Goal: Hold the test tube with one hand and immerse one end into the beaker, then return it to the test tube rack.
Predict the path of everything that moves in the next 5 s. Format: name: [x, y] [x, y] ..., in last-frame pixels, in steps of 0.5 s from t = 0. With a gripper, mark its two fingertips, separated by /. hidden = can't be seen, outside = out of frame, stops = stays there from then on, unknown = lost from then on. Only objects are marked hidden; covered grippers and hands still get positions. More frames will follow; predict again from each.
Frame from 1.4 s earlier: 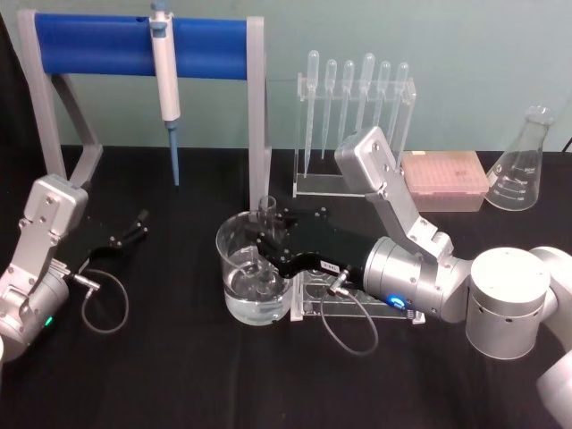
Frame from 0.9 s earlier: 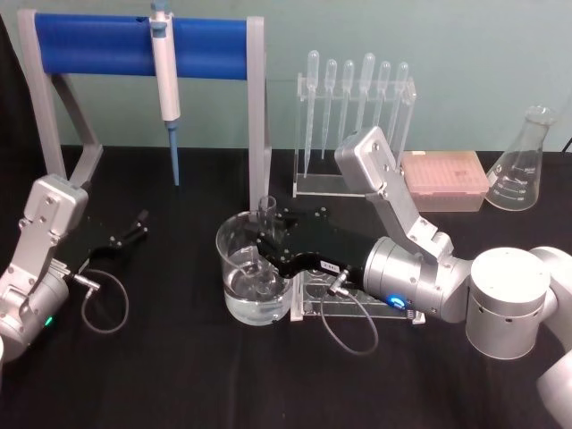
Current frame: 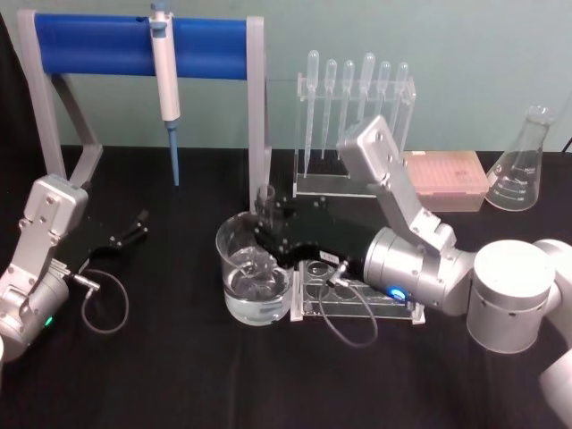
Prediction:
clear glass test tube: [263, 236] [258, 186] [303, 156] [346, 192] [362, 213] [360, 224] [359, 235] [359, 244] [358, 248] [358, 256] [357, 262]
robot's right gripper: [249, 223]/[259, 213] [245, 171]/[255, 160] [293, 137]/[304, 125] [346, 183]/[356, 172] [353, 198]/[364, 187] [350, 206]/[360, 196] [348, 219]/[358, 209] [348, 228]/[358, 219] [347, 232]/[357, 223] [344, 233]/[359, 219] [336, 231]/[370, 200]

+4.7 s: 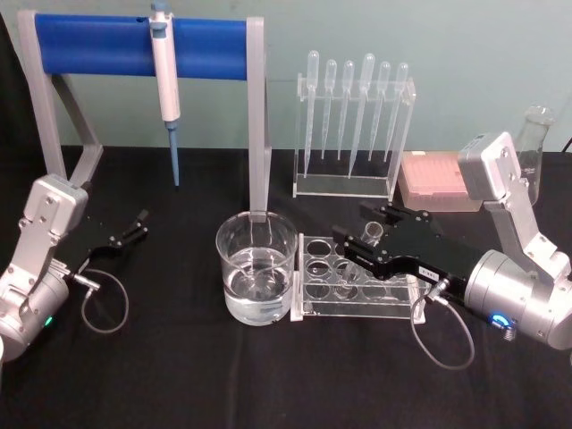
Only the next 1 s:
robot's right gripper: [339, 237]/[362, 215] [343, 202]/[389, 166] [408, 137]/[470, 119]

